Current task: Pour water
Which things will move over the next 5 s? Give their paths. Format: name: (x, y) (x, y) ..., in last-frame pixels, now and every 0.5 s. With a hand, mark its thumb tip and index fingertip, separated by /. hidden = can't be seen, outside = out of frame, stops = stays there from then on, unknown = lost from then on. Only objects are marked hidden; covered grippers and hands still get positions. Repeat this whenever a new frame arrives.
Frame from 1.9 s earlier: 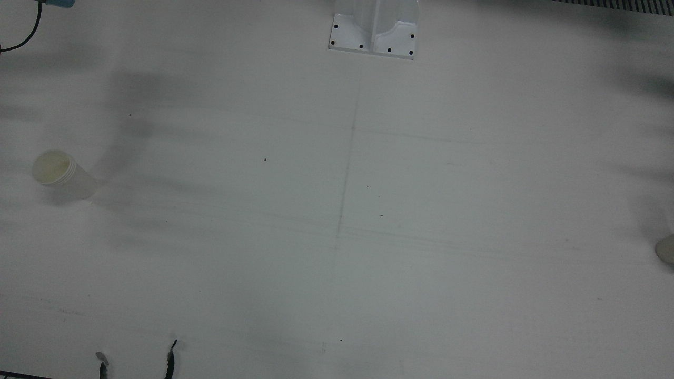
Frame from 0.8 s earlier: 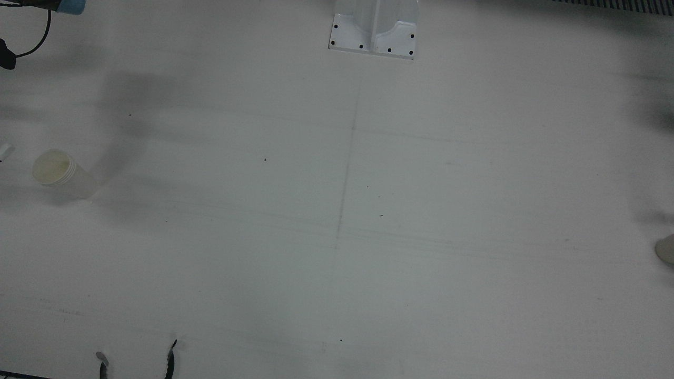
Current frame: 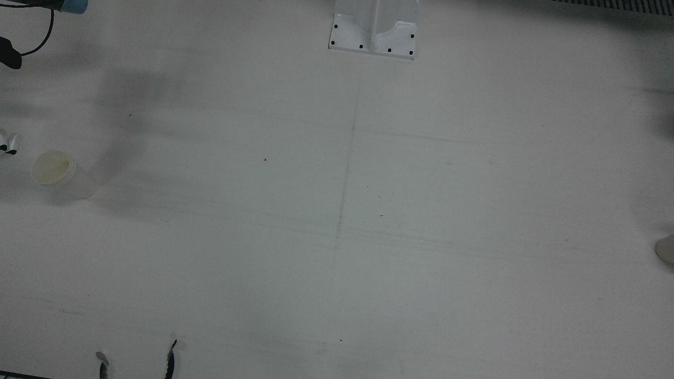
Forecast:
left robot hand: (0, 117)/(16, 136) (11, 118)/(30, 139) (13, 114)/(32, 136) (14, 109)/(32, 132) (14, 108)/(32, 131) (14, 106)/(32, 131) (12, 102)/(30, 129) stops

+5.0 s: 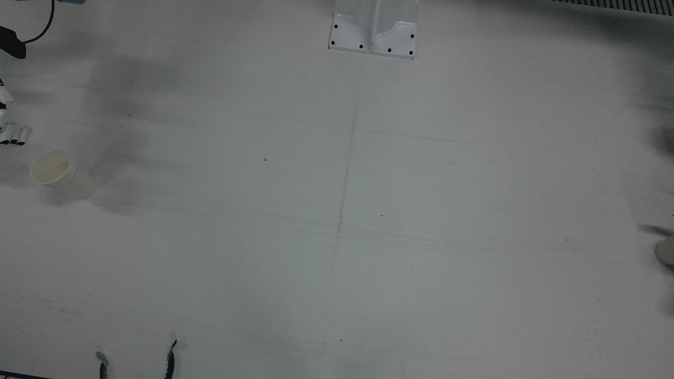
stack of white paper cups: (63, 174) (63, 174) (63, 174) (63, 174) (63, 174) (63, 174) (63, 174) (63, 174) (69, 170) (77, 164) (79, 156)
left robot hand: (11, 101)/(28, 128) (11, 100)/(28, 128) (11, 99)/(27, 128) (10, 99)/(27, 128) (10, 99)/(28, 127) (10, 106)/(22, 136) (10, 117)/(13, 150) (10, 128)/(3, 164) (33, 138)/(27, 172) (68, 148)/(67, 176) (94, 153)/(95, 177)

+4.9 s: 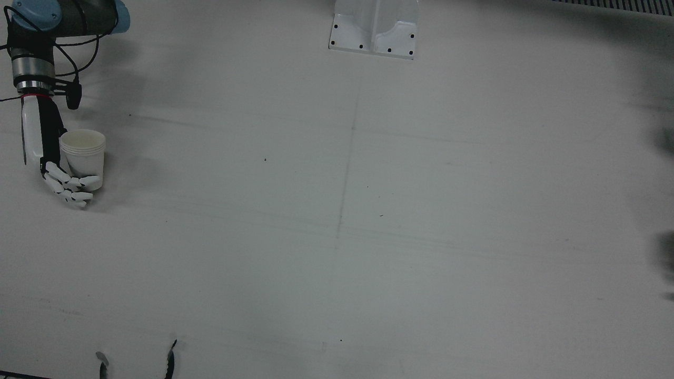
stack of white paper cups: (83, 159) (59, 141) (34, 123) hidden hidden hidden (203, 38) (165, 36) (128, 33) (102, 32) hidden
beige cup: hidden hidden (672, 225) (631, 204) (589, 181) (505, 150) (436, 128) (459, 142) (482, 156) (531, 174) (637, 202)
left robot hand: (97, 156)/(100, 180) (80, 142)/(73, 163) (63, 128)/(46, 146) outside outside outside (210, 67)/(220, 82) (182, 63)/(180, 74) (153, 60)/(139, 66) (110, 77)/(91, 85) (33, 140)/(25, 163)
right robot hand: outside outside (673, 211)/(663, 240) (642, 189)/(613, 215) (610, 167)/(560, 189) (527, 132)/(474, 154) (453, 106)/(408, 130) (472, 119)/(431, 145) (491, 131)/(454, 160) (534, 151)/(508, 178) (632, 185)/(630, 205)

